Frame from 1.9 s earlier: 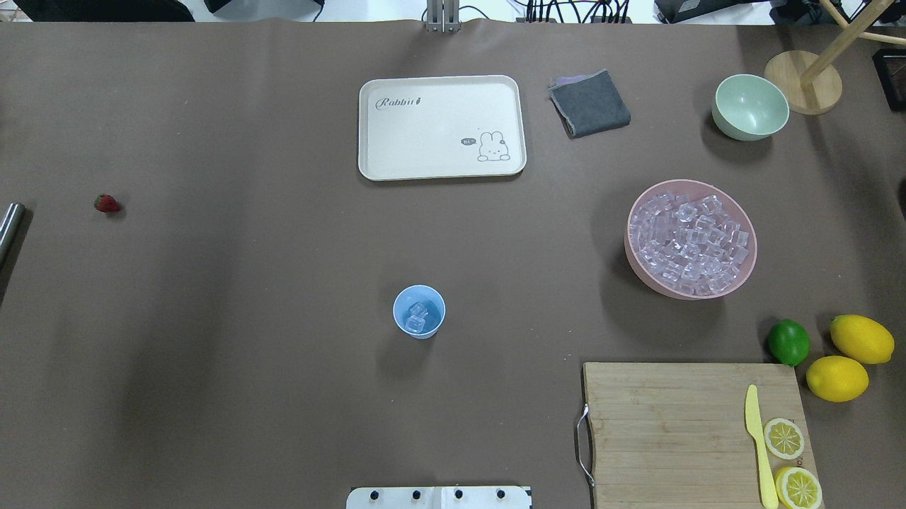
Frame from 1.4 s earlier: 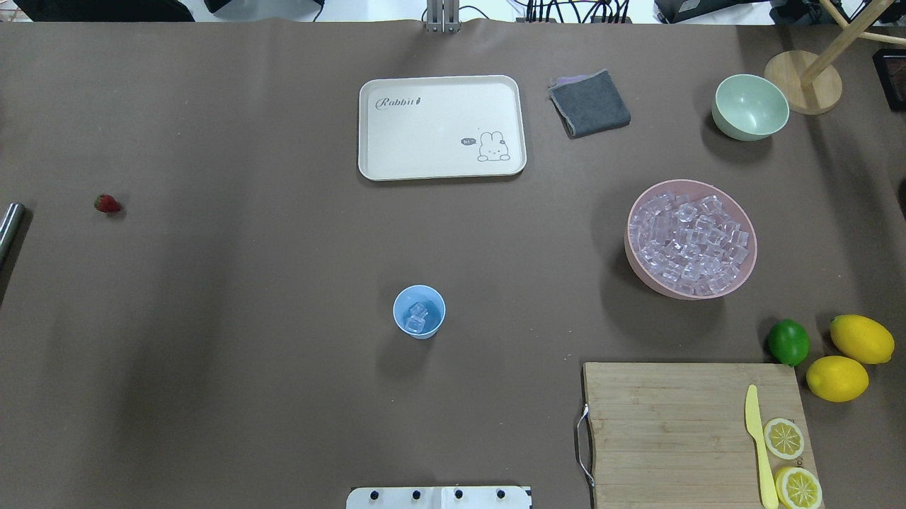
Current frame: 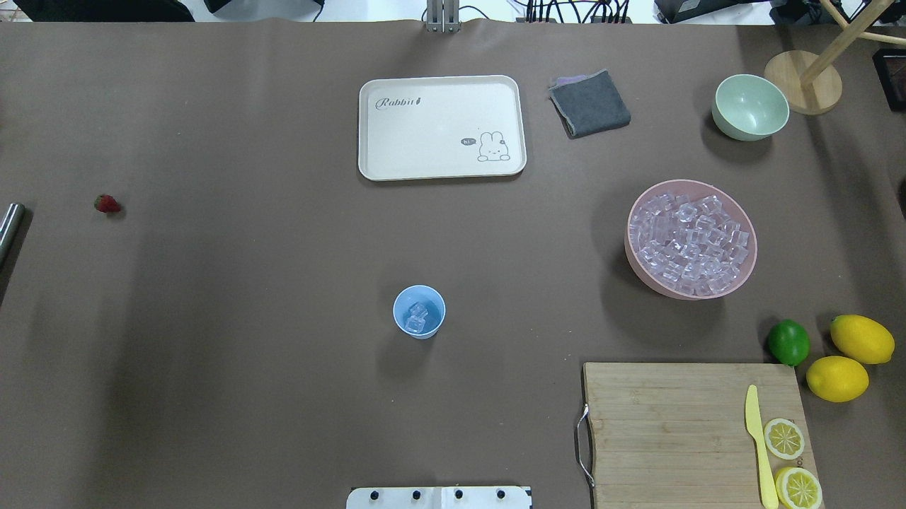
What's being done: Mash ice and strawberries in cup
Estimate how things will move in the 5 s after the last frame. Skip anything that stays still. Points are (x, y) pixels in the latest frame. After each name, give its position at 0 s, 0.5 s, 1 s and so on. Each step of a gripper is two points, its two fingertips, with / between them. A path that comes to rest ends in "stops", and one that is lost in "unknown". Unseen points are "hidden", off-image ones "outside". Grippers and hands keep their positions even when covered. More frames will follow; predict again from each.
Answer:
red strawberry: (106, 204) (106, 204) (106, 204) (106, 204) (106, 204) (106, 204) (106, 204) (117, 189) (133, 168) (168, 155) (296, 189)
robot's left gripper: outside outside outside/(16, 212) (63, 207)/(108, 205) (97, 194)/(140, 195) (94, 192)/(136, 196) (85, 192)/(125, 198) (96, 197)/(113, 199) (102, 185)/(117, 187) (155, 142)/(174, 142) (293, 187)/(312, 185)

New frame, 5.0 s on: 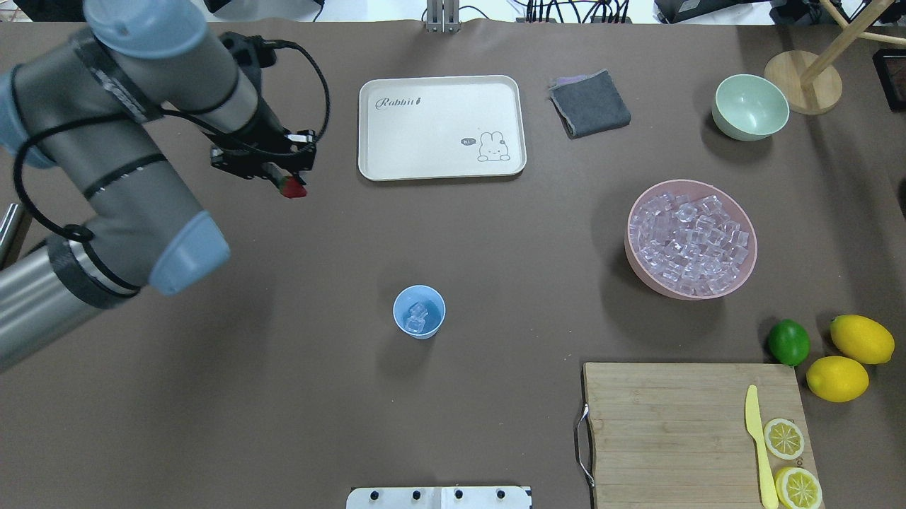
red strawberry: (292, 187) (356, 233) (419, 316) (420, 322) stops
robot's left gripper: (284, 182)/(303, 180) (385, 264)/(404, 261) (406, 309)/(425, 307) (396, 310)/(437, 306) (340, 275)/(398, 271) (246, 224)/(303, 226) (137, 188)/(193, 195) (33, 147)/(87, 159) outside/(28, 147) outside/(10, 172) outside/(12, 187)

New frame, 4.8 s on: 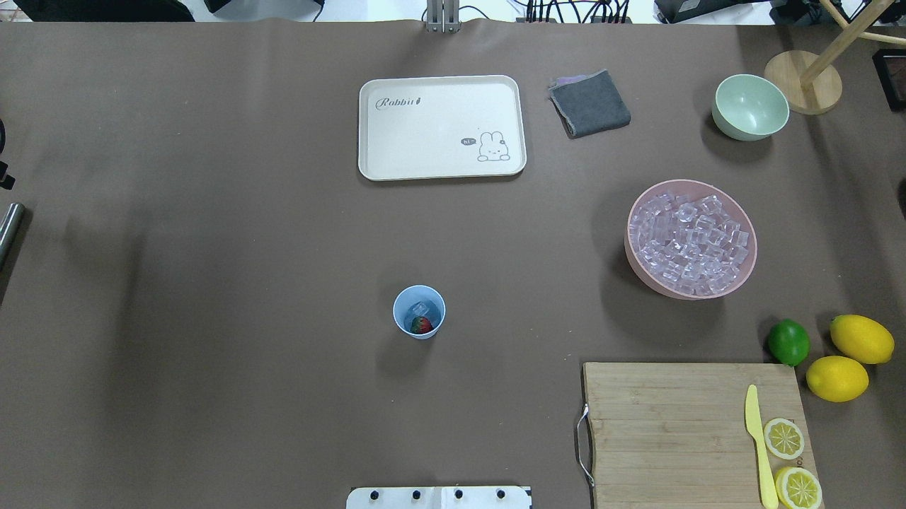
steel muddler with black tip: (4, 243) (4, 243) (4, 243) (4, 243) (4, 243) (16, 225) (40, 188) (85, 140) (170, 149) (250, 170) (332, 190)
robot's left gripper: outside/(7, 183) outside/(30, 196) outside/(34, 208) (3, 207)/(28, 210) (8, 208)/(23, 210) (17, 193)/(32, 194) (40, 136)/(58, 136) (72, 82)/(93, 80) (159, 102)/(179, 96) (237, 112)/(257, 105) (308, 111)/(327, 105)

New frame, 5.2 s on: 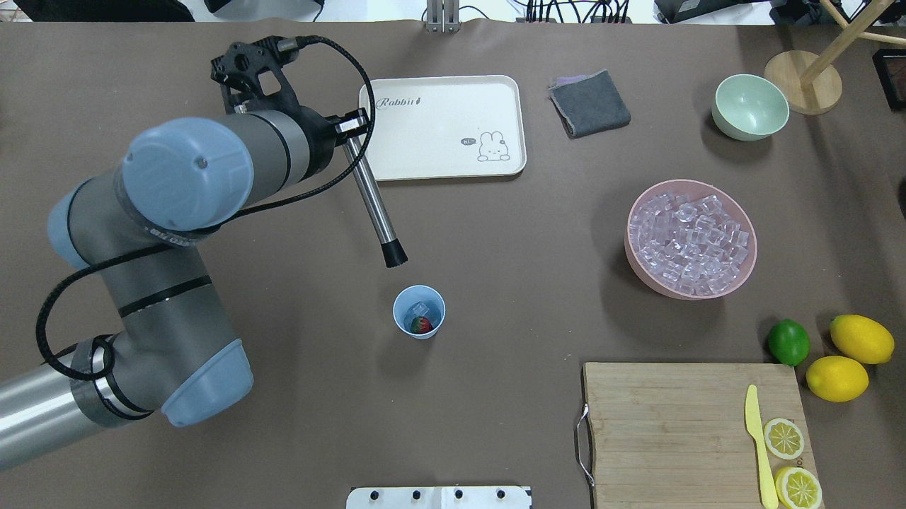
steel muddler with black tip: (372, 199) (388, 189) (396, 215) (392, 211) (391, 239) (395, 263) (401, 267) (407, 271) (405, 269) (401, 265) (391, 257)
robot's left gripper: (341, 129)/(358, 124) (352, 116)/(369, 111) (352, 137)/(371, 133) (342, 130)/(363, 127) (351, 170)/(372, 169) (364, 206)/(385, 205) (370, 221)/(390, 221) (378, 219)/(398, 219) (375, 196)/(396, 195) (372, 206)/(392, 205) (368, 212)/(388, 211)

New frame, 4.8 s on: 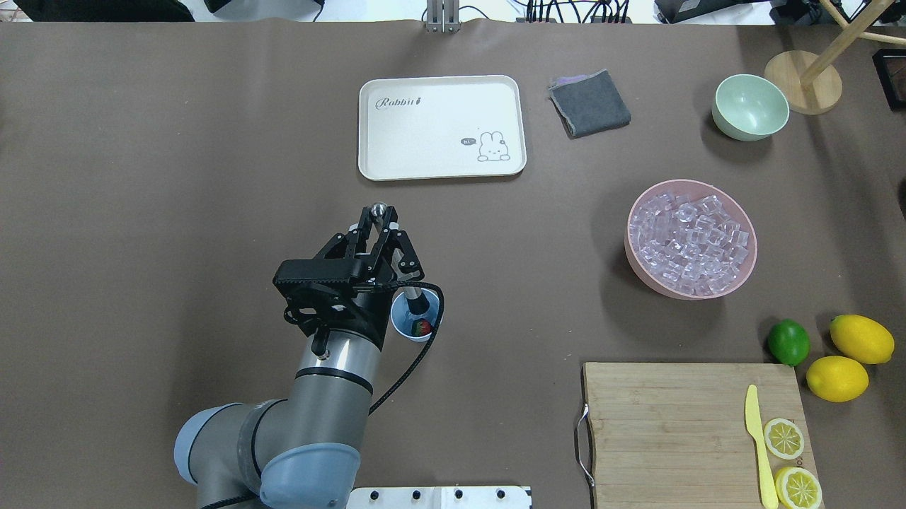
steel muddler with black tip: (399, 263) (375, 245) (350, 227) (308, 213) (209, 209) (111, 205) (39, 210) (1, 223) hidden hidden (4, 243)
robot's left gripper: (369, 210)/(389, 210) (370, 203)/(391, 202) (362, 160)/(382, 157) (275, 137)/(292, 134) (169, 122)/(185, 119) (85, 144)/(101, 142) (29, 169)/(44, 170) outside/(10, 203) outside outside/(5, 211) (1, 210)/(18, 211)

